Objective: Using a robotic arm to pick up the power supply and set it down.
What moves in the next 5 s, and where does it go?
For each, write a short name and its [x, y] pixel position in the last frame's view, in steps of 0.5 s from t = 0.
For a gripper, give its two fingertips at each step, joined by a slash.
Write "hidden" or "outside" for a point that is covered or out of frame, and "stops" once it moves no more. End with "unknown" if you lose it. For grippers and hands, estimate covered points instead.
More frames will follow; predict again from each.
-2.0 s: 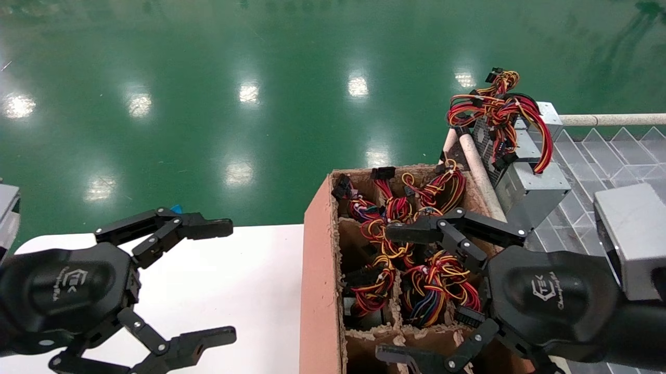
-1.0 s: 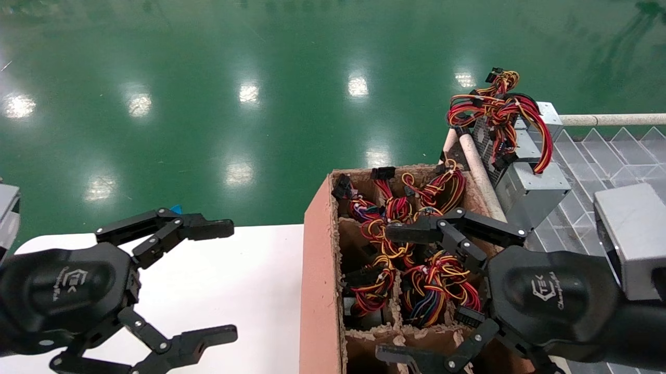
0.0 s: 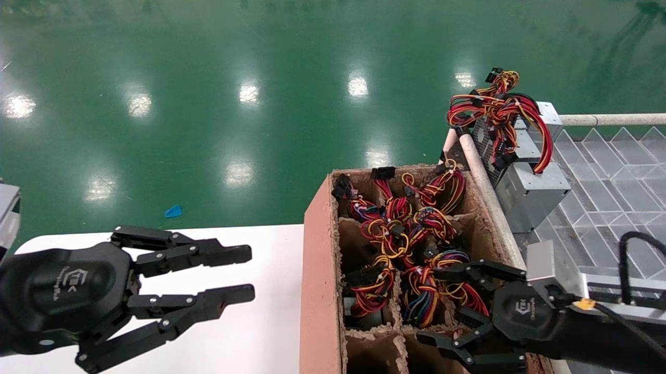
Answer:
grey power supply with coloured cables: [421, 297] [421, 297] [421, 297] [421, 297] [426, 269] [465, 165] [520, 146] [579, 148] [610, 150] [601, 153] [601, 151]
robot's left gripper: [250, 297]/[248, 250] [253, 278]/[252, 266] stops
robot's right gripper: [428, 338]/[438, 286] [412, 322]/[421, 285] [411, 304]/[415, 288] [412, 296]/[413, 291] [427, 229]/[429, 225] [548, 46]/[551, 40] outside outside outside [647, 74]/[650, 71] [649, 76]/[652, 73]

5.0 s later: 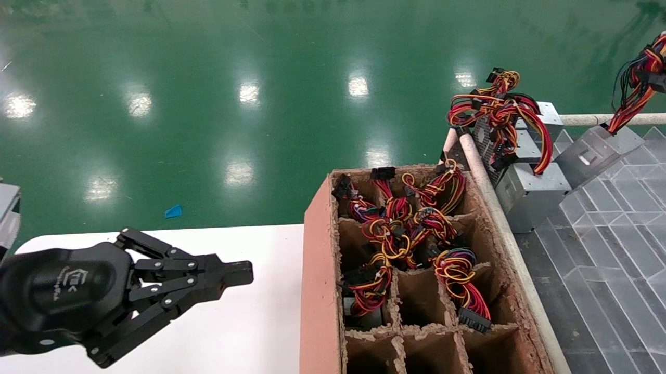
grey power supply with coloured cables: [601, 151] [606, 154] [602, 153] [588, 159] [582, 151] [563, 141] [569, 141] [588, 147] [577, 147] [566, 148] [557, 149]
robot's right gripper: [649, 76]/[652, 73] [660, 71]/[663, 68] [658, 73]/[661, 70] [612, 97]/[614, 94] [600, 81]/[602, 78] [566, 74]/[568, 71] [587, 75]/[589, 72] [632, 77]/[634, 74] [605, 76]/[607, 73] [574, 83]/[576, 81] [565, 94]/[567, 91]

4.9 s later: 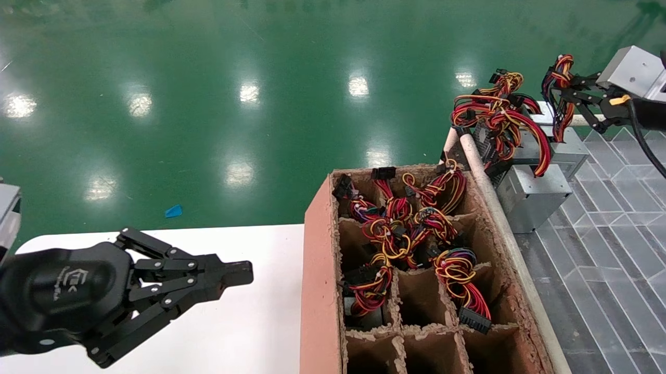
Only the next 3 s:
robot's left gripper: [253, 274]/[252, 269] [253, 274]/[252, 269] [252, 274]/[252, 269] [252, 274]/[252, 269] [252, 274]/[252, 269] [252, 279]/[252, 264] [249, 298]/[247, 248]
robot's right gripper: [566, 93]/[567, 90] [563, 99]/[569, 91] [574, 105]/[592, 79] [535, 112]/[565, 71] [486, 137]/[515, 90] [436, 197]/[456, 142] [400, 331]/[405, 241]

